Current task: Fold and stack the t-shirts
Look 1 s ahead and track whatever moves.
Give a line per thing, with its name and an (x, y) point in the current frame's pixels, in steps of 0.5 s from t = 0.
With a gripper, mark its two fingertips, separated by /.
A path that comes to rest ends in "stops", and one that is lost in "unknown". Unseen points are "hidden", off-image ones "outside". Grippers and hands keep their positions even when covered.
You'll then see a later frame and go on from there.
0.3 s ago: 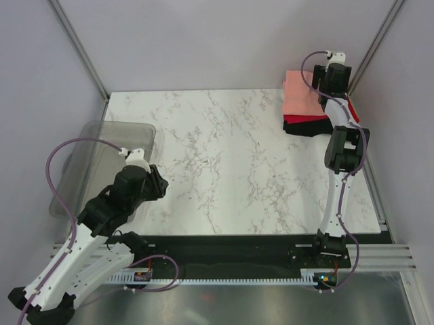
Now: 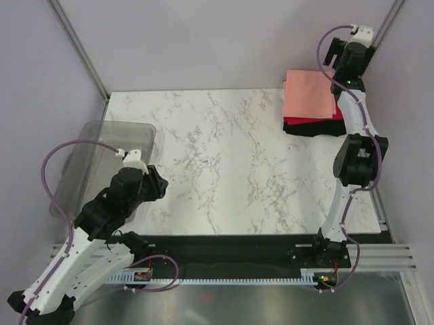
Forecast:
robot's left gripper: (157, 182)/(167, 181) (148, 183)/(171, 180) (149, 183)/(172, 181)
robot's right gripper: (336, 54)/(359, 59) (301, 107)/(321, 113) (282, 160)/(298, 165)

